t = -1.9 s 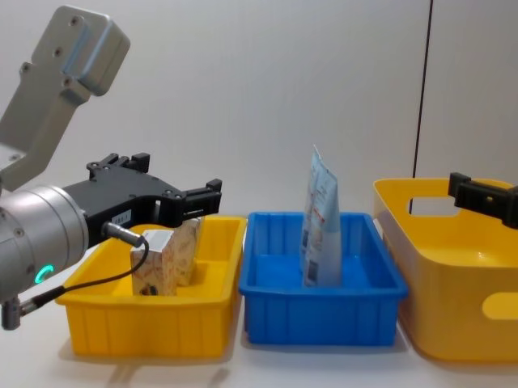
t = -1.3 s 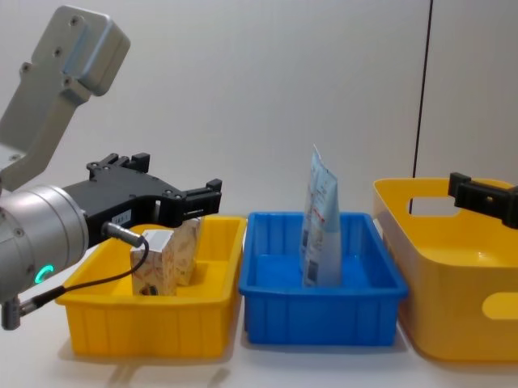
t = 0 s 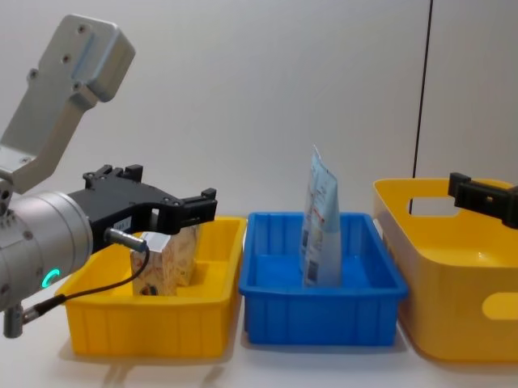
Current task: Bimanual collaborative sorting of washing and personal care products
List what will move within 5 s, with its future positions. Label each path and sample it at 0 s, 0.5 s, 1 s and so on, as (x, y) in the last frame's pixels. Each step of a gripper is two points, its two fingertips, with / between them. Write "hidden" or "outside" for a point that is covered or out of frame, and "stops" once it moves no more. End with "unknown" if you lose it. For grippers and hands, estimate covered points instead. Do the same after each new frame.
white box with red floral pattern: (154, 272) (154, 272) (154, 272) (154, 272) (154, 272) (154, 272) (154, 272) (154, 272) (155, 272) (156, 259) (155, 227)
left gripper: (135, 172)/(210, 199) (127, 211)/(200, 235) (118, 242)/(190, 264) (108, 262)/(180, 285) (104, 272)/(175, 293) (108, 264)/(178, 283) (112, 255)/(181, 273) (117, 251)/(183, 266) (130, 252)/(182, 264) (142, 239)/(176, 249) (142, 203)/(174, 214)

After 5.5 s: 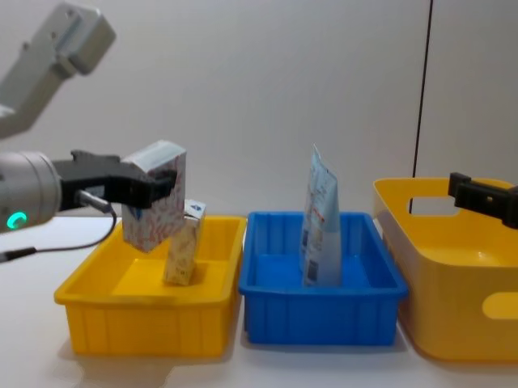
white box with red floral pattern: (155, 196) (162, 165) (183, 155) (227, 164) (277, 179) (296, 188) (307, 195) stops
left gripper: (142, 167)/(172, 179) (149, 134)/(180, 148) (168, 118)/(199, 136) (216, 122)/(241, 143) (269, 135)/(290, 156) (288, 142)/(307, 164) (297, 149)/(317, 171) stops
right gripper: (453, 184)/(516, 162) (453, 184)/(516, 162) (453, 184)/(516, 162) (453, 184)/(516, 162) (453, 184)/(516, 162) (451, 181)/(516, 160) (448, 178)/(516, 158) (434, 173)/(493, 152) (420, 168)/(467, 146) (417, 188)/(443, 158) (414, 201)/(416, 164)

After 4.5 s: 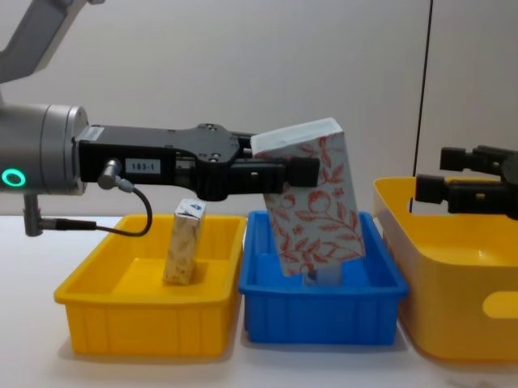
white box with red floral pattern: (308, 196) (308, 196) (308, 196) (308, 196) (308, 196) (306, 196) (303, 195) (303, 193) (309, 190) (342, 188) (392, 175)
left gripper: (299, 150)/(319, 172) (299, 150)/(319, 172) (299, 150)/(319, 172) (299, 150)/(319, 172) (299, 150)/(319, 172) (298, 150)/(318, 172) (298, 149)/(317, 171) (299, 147)/(321, 171) (299, 146)/(324, 182) stops
right gripper: (417, 188)/(443, 158) (414, 201)/(416, 164) (393, 209)/(391, 165) (372, 217)/(367, 166) (349, 225)/(343, 169) (323, 228)/(323, 180) (297, 232)/(302, 191) (291, 230)/(297, 196) (297, 226)/(303, 194) (328, 225)/(332, 193) (376, 212)/(379, 182)

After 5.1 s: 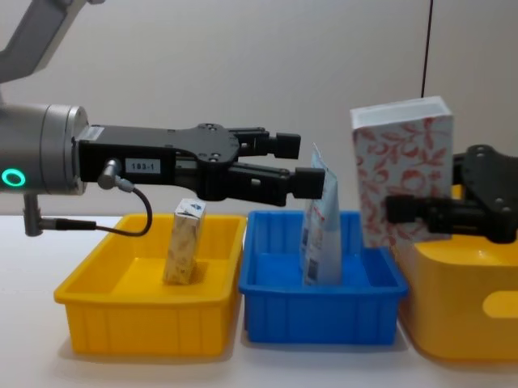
white box with red floral pattern: (402, 172) (455, 154) (494, 137) (505, 133) (506, 136) (491, 144) (465, 154) (469, 189) (473, 225) (477, 260) (477, 261)
right gripper: (386, 209)/(388, 179) (438, 188)/(439, 163) (477, 165)/(481, 145) (492, 157)/(500, 141) (493, 158)/(508, 145) (478, 163)/(499, 154) (448, 171)/(473, 166) (430, 164)/(468, 155) (413, 157)/(464, 144) (395, 150)/(460, 133) (396, 145)/(460, 127)

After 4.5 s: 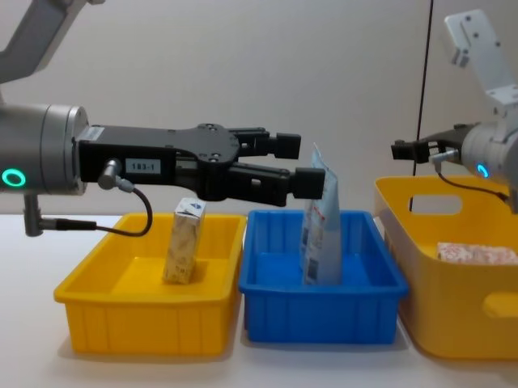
right gripper: (395, 150)/(460, 133) (396, 145)/(460, 127) (397, 139)/(460, 121) (397, 158)/(461, 140) (392, 171)/(456, 150) (360, 187)/(422, 165) (330, 205)/(390, 180) (309, 214)/(366, 189) (302, 207)/(346, 187) (312, 205)/(336, 189) (322, 200)/(336, 190)

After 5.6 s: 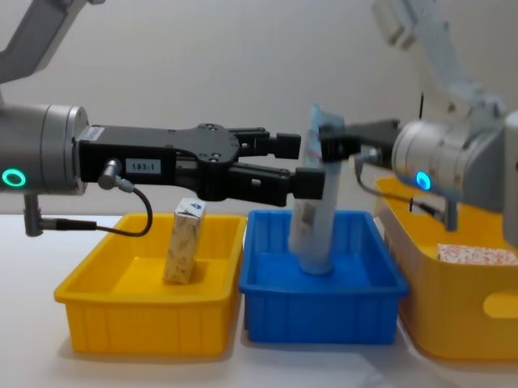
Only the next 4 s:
light blue and white tube: (316, 182) (350, 127) (407, 121) (436, 150) (455, 185) hidden hidden hidden hidden
right gripper: (321, 137)/(334, 132) (356, 79)/(369, 74) (415, 74)/(427, 69) (439, 101)/(457, 96) (454, 131)/(480, 126) (444, 135)/(484, 126) (425, 122)/(478, 108) (402, 106)/(462, 90) (392, 107)/(448, 88)

